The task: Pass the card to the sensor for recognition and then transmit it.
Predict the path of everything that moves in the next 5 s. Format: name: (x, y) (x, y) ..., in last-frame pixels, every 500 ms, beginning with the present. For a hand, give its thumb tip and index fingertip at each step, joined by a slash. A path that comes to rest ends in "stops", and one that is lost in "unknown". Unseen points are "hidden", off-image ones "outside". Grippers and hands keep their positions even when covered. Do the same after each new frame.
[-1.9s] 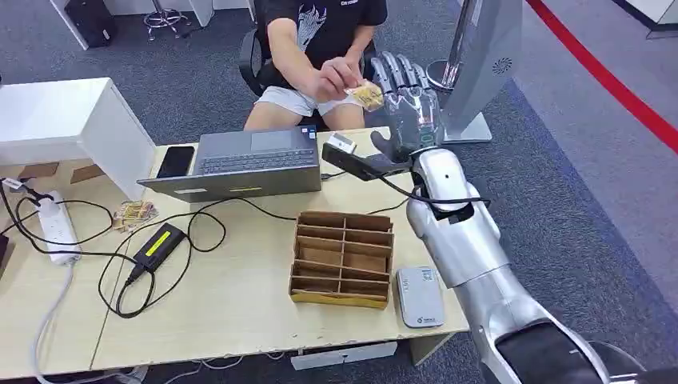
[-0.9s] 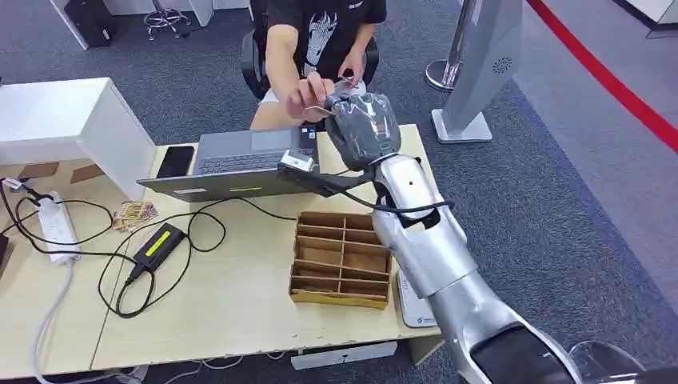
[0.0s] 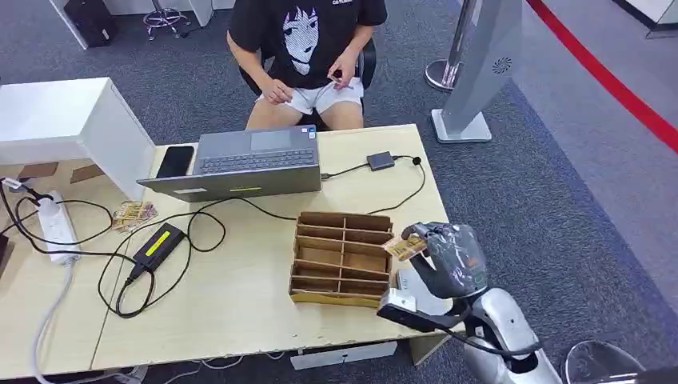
yellow printed card: (406, 247) (410, 262) (415, 277) (418, 290) (405, 227) (391, 165) (360, 119) (329, 98) (341, 82) hidden hidden
gray robot hand: (414, 258)/(407, 234) (419, 270)/(412, 250) (423, 283)/(416, 266) (427, 294)/(421, 280) (415, 231)/(408, 215) (402, 167)/(396, 149) (373, 124)/(367, 106) (342, 117)/(335, 86) (349, 136)/(366, 63) (393, 185)/(430, 105) (394, 259)/(416, 195)
human hand on the left: (286, 91)/(291, 100) (286, 98)/(290, 107) (287, 104)/(288, 114) (287, 109)/(287, 120) (319, 111)/(322, 137) (352, 112)/(356, 153) (345, 103)/(353, 133) (322, 93)/(331, 104) (335, 80)/(343, 89) (348, 68)/(355, 77) (352, 63)/(360, 74)
human hand on the right: (329, 73)/(336, 86) (328, 73)/(334, 86) (327, 72)/(332, 86) (325, 72)/(331, 86) (331, 71)/(337, 84) (337, 69)/(343, 82) (337, 70)/(345, 82) (335, 72)/(345, 82) (341, 68)/(350, 78) (347, 63)/(353, 75) (350, 60)/(358, 73)

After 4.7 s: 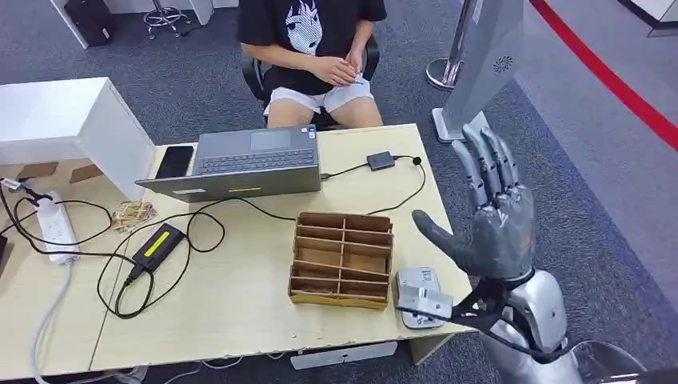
yellow printed card: hidden hidden (374, 84) (372, 85) (368, 76) (357, 73) (348, 76) hidden hidden hidden hidden
gray robot hand: (415, 214)/(456, 143) (380, 289)/(390, 229) (347, 326)/(336, 268) (326, 342)/(303, 284) (329, 325)/(298, 276) (333, 323)/(302, 275) (334, 324)/(303, 277) (337, 324)/(307, 275) (341, 316)/(317, 272) (343, 301)/(325, 269) (347, 282)/(334, 257)
human hand on the left: (349, 66)/(356, 75) (354, 61)/(363, 73) (342, 183)/(359, 199) (342, 211)/(363, 226) (358, 102)/(370, 114) (339, 83)/(346, 91) (333, 76)/(343, 85) (337, 68)/(348, 79) (338, 69)/(349, 80) (336, 68)/(346, 79) (333, 66)/(340, 76)
human hand on the right: (347, 62)/(353, 74) (352, 59)/(361, 72) (364, 74)/(375, 85) (366, 77)/(377, 90) (363, 70)/(373, 83) (349, 70)/(360, 80) (345, 72)/(349, 83) (343, 70)/(346, 81) (340, 70)/(344, 81) (340, 70)/(343, 81) (339, 72)/(338, 81)

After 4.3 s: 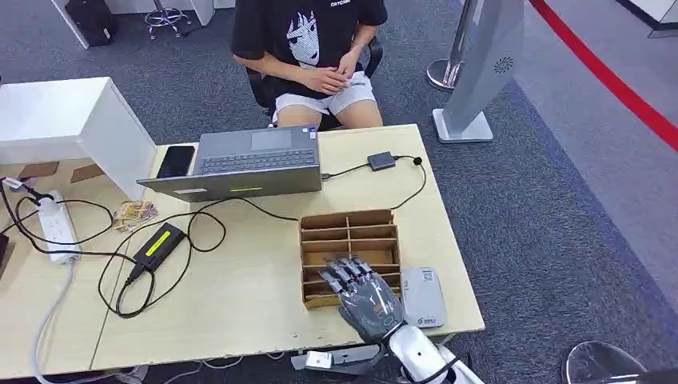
yellow printed card: hidden hidden hidden hidden hidden hidden hidden hidden hidden (355, 80) (372, 102)
yellow printed card: hidden hidden hidden (339, 218) (360, 95) hidden hidden hidden (342, 71) (345, 70) (350, 100)
gray robot hand: (341, 309)/(321, 274) (345, 290)/(330, 262) (349, 271)/(340, 249) (356, 231)/(352, 214) (374, 107)/(373, 85) (414, 122)/(432, 94) (453, 136)/(491, 103) outside outside outside outside
human hand on the left: (338, 69)/(349, 80) (334, 67)/(343, 77) (330, 64)/(336, 74) (332, 66)/(336, 79) (354, 82)/(360, 111) (352, 75)/(358, 97) (349, 68)/(356, 83) (345, 65)/(352, 78) (341, 66)/(349, 79) (345, 69)/(354, 81) (350, 100)/(357, 111)
human hand on the right: (340, 70)/(344, 81) (339, 71)/(340, 81) (339, 72)/(336, 81) (341, 73)/(337, 82) (355, 72)/(360, 84) (352, 70)/(357, 83) (350, 69)/(354, 83) (346, 68)/(350, 83) (345, 69)/(348, 84) (355, 71)/(353, 88) (379, 95)/(374, 108)

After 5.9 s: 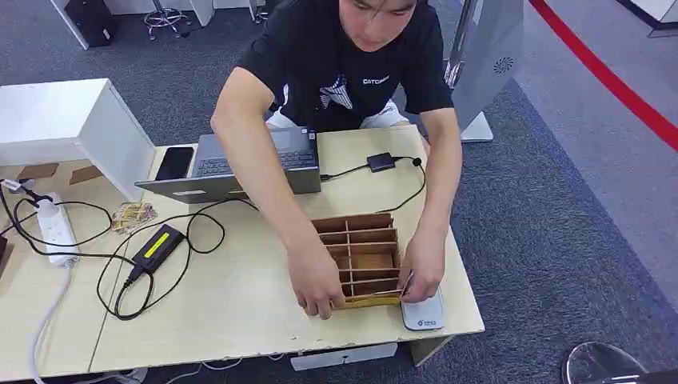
human hand on the left: (341, 300)/(326, 315) (309, 214)/(299, 228) (278, 129)/(272, 140) (269, 90)/(266, 100) (277, 82)/(276, 91) (285, 74)/(286, 82) (296, 68)/(298, 77) (306, 61)/(309, 72) (317, 54)/(321, 67) (314, 54)/(319, 66) (311, 53)/(314, 66)
human hand on the right: (402, 286)/(406, 299) (383, 199)/(387, 211) (365, 112)/(368, 122) (349, 78)/(352, 88) (334, 79)/(337, 90) (319, 80)/(323, 91) (320, 73)/(321, 86) (320, 66)/(319, 80) (321, 59)/(317, 74) (318, 61)/(311, 73) (314, 62)/(306, 73)

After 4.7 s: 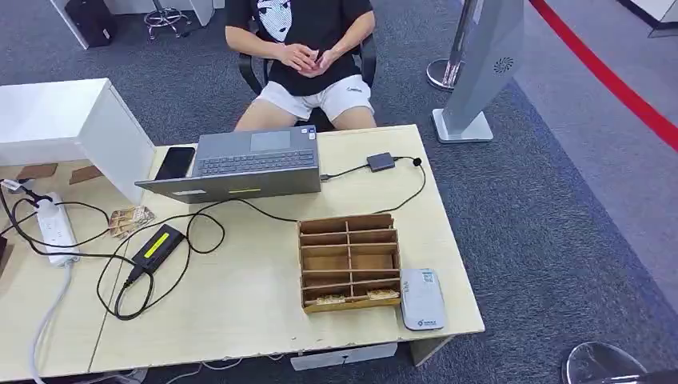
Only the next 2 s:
human hand on the left: (314, 54)/(318, 66) (310, 53)/(311, 67) (309, 55)/(307, 68) stops

